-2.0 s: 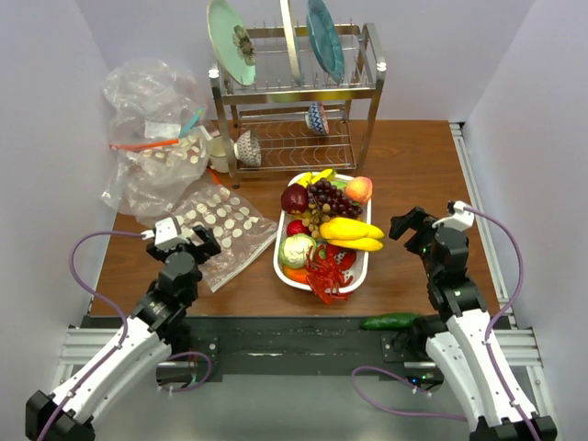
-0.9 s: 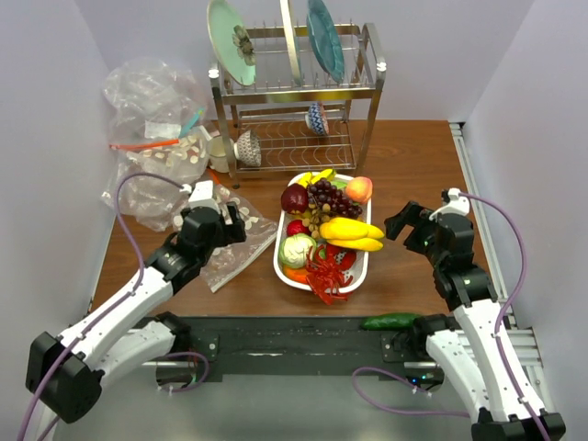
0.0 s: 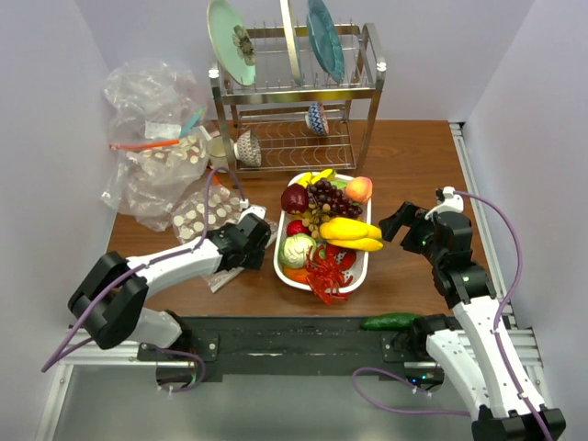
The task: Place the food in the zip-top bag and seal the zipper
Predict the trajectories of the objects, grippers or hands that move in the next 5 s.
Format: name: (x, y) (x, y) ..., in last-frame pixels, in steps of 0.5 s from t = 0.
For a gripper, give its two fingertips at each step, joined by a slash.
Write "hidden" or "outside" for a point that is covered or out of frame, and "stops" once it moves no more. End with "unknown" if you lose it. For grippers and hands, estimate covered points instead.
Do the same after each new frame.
polka-dot zip-top bag: (223, 234) (218, 233) (215, 227) (219, 214) (239, 190) (227, 237) (223, 263) (221, 269) (221, 269) (221, 269) (222, 264)
robot's left gripper: (232, 253)/(253, 259) (241, 253)/(243, 254) (238, 239)/(238, 239) (240, 213)/(240, 213) (238, 192)/(238, 192) (248, 194)/(248, 194) (249, 211)/(263, 214) (236, 245)/(257, 248) (241, 240)/(264, 241) (244, 244)/(263, 245) (246, 248)/(251, 247)
robot's right gripper: (381, 222)/(408, 230) (379, 223)/(407, 231) (378, 223)/(406, 232) (352, 221)/(371, 222) (288, 205)/(303, 198) (258, 204)/(275, 198) (272, 200)/(295, 197) (333, 200)/(359, 201) (341, 206)/(368, 206) (346, 208)/(373, 208) (341, 212)/(368, 212)

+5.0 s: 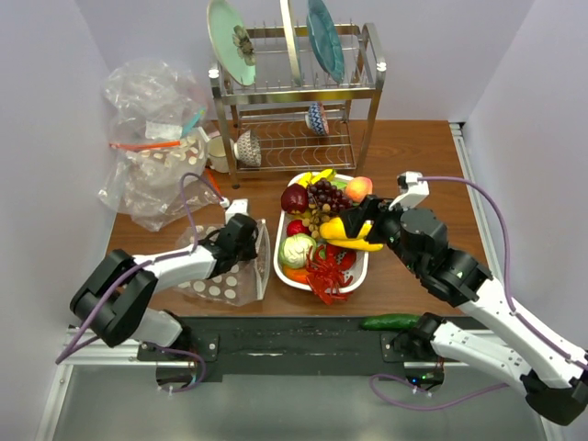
polka-dot zip-top bag: (222, 264) (223, 255) (227, 240) (227, 237) (241, 232) (250, 219) (250, 219) (249, 218) (246, 222) (242, 224) (239, 227)
robot's left gripper: (245, 248)/(252, 247) (246, 236)/(246, 236) (240, 213)/(240, 213) (239, 214)/(239, 214) (229, 216)/(252, 216) (243, 221)/(264, 225) (244, 226)/(264, 233) (247, 226)/(257, 229) (246, 220)/(256, 223) (246, 216)/(246, 216) (217, 211)/(217, 211)
robot's right gripper: (341, 212)/(368, 212) (305, 227)/(328, 224) (259, 236)/(277, 229) (253, 240)/(266, 235) (262, 231)/(262, 231) (262, 225)/(262, 225) (260, 222)/(260, 222) (260, 222)/(260, 222) (261, 225)/(261, 225) (265, 229)/(265, 229) (279, 226)/(279, 226)

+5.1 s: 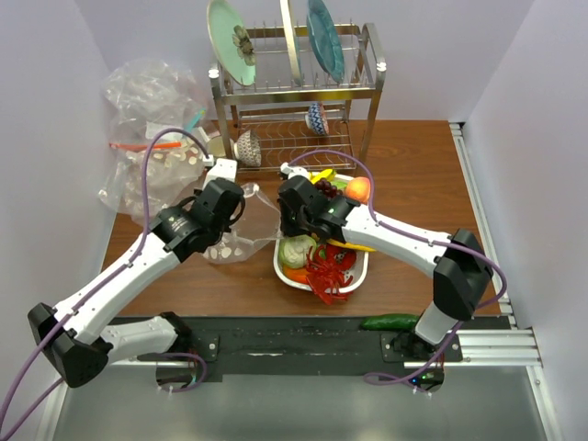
polka-dot zip-top bag: (238, 227) (236, 225) (233, 222) (231, 218) (231, 217) (231, 217) (231, 217) (231, 217) (231, 217) (233, 215) (236, 209)
red toy lobster: (328, 273) (328, 273) (328, 273) (328, 273) (328, 273) (330, 273) hidden (327, 257) (327, 236) (316, 221) (308, 219)
robot's left gripper: (214, 213)/(214, 213) (222, 212)/(222, 212) (234, 213)/(234, 213) (235, 208)/(235, 208) (235, 207)/(235, 207) (236, 207)/(236, 207) (237, 207)/(237, 207) (238, 208)/(238, 208) (238, 208)/(238, 208) (239, 207)/(239, 207) (234, 195)/(234, 195)
robot's right gripper: (283, 227)/(283, 227) (274, 230)/(283, 227) (271, 230)/(289, 219) (292, 291)/(309, 270) (307, 295)/(320, 282) (323, 279)/(324, 279) (329, 275)/(330, 274) (331, 257)/(333, 256) (351, 239)/(352, 238) (356, 221)/(357, 220) (316, 229)/(317, 229)

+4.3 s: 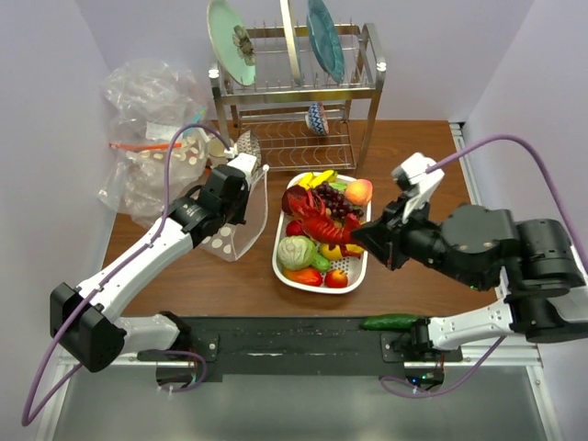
polka-dot zip-top bag: (231, 217) (235, 211) (238, 206) (242, 200) (245, 207) (246, 225) (244, 226) (246, 228) (247, 227) (248, 227) (250, 224)
red toy lobster: (320, 221) (311, 220) (303, 218) (294, 216) (282, 219) (271, 232) (282, 215) (280, 212) (280, 210) stops
robot's left gripper: (239, 208)/(239, 208) (237, 200)/(237, 200) (235, 192)/(235, 192) (240, 195)/(240, 195) (248, 197)/(248, 197) (257, 208)/(257, 208) (255, 217)/(255, 217) (253, 219)/(253, 219) (253, 219)/(253, 219) (255, 218)/(255, 218) (260, 213)/(260, 213)
robot's right gripper: (353, 228)/(355, 227) (325, 224)/(326, 223) (325, 225)/(326, 225) (324, 224)/(325, 224) (307, 217)/(308, 218) (286, 225)/(287, 225) (304, 207)/(305, 207) (301, 205)/(302, 206) (305, 205)/(306, 205) (306, 202)/(306, 203) (296, 203)/(297, 204)

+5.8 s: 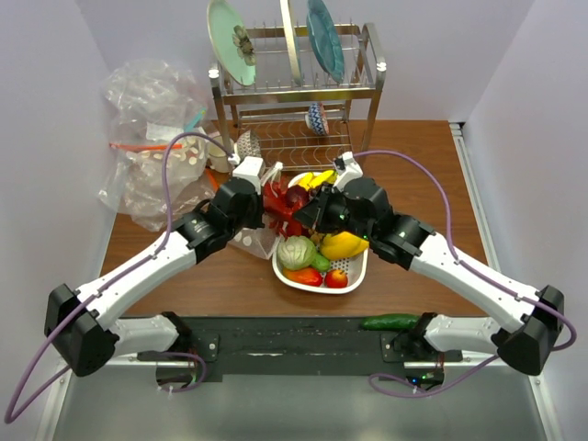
polka-dot zip-top bag: (254, 218) (252, 215) (256, 220) (257, 225) (257, 222) (257, 219) (257, 220) (258, 227) (257, 231) stops
red toy lobster: (277, 208) (285, 214) (279, 219) (279, 213) (277, 207) (277, 211) (277, 221) stops
robot's left gripper: (262, 209)/(262, 209) (263, 206)/(263, 206) (264, 211)/(264, 211) (259, 222)/(259, 222) (263, 213)/(263, 213) (266, 206)/(266, 206) (271, 206)/(271, 206) (272, 211)/(272, 211) (276, 224)/(276, 224) (276, 227)/(276, 227) (276, 222)/(276, 222)
robot's right gripper: (294, 216)/(295, 216) (301, 221)/(302, 221) (295, 219)/(296, 219) (304, 209)/(304, 209) (297, 202)/(298, 202) (290, 216)/(291, 216) (289, 219)/(290, 219) (286, 214)/(287, 215) (277, 213)/(278, 213) (285, 201)/(286, 201) (287, 203)/(292, 206)

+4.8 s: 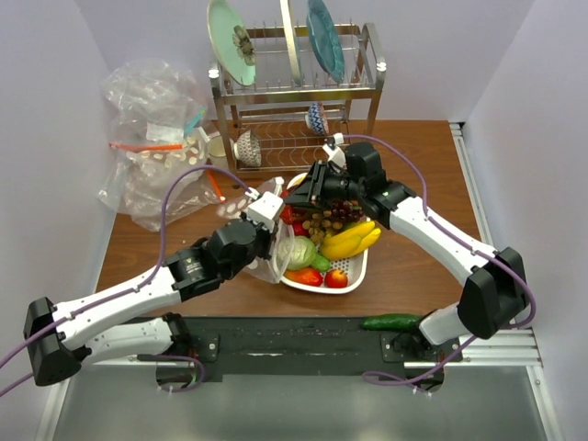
polka-dot zip-top bag: (257, 232) (264, 232) (264, 232) (263, 236) (263, 237) (263, 237) (262, 235) (255, 236) (251, 235) (237, 246) (231, 245)
red toy lobster: (277, 216) (280, 229) (279, 234) (278, 236) (278, 238) (275, 239) (271, 238) (263, 240) (257, 241) (246, 238) (242, 236)
robot's left gripper: (276, 227)/(276, 227) (271, 213)/(271, 213) (273, 212)/(273, 212) (275, 217)/(275, 217) (275, 219)/(275, 219) (272, 218)/(272, 218) (271, 216)/(271, 216) (274, 213)/(274, 213) (273, 212)/(273, 213) (262, 197)/(283, 212) (242, 218)/(265, 231)
robot's right gripper: (284, 201)/(287, 203) (299, 202)/(310, 204) (298, 228)/(308, 224) (290, 248)/(300, 235) (304, 264)/(311, 241) (300, 261)/(301, 242) (297, 267)/(297, 248) (292, 252)/(292, 250) (287, 248)/(287, 247) (277, 239)/(277, 239) (275, 235)/(275, 235)

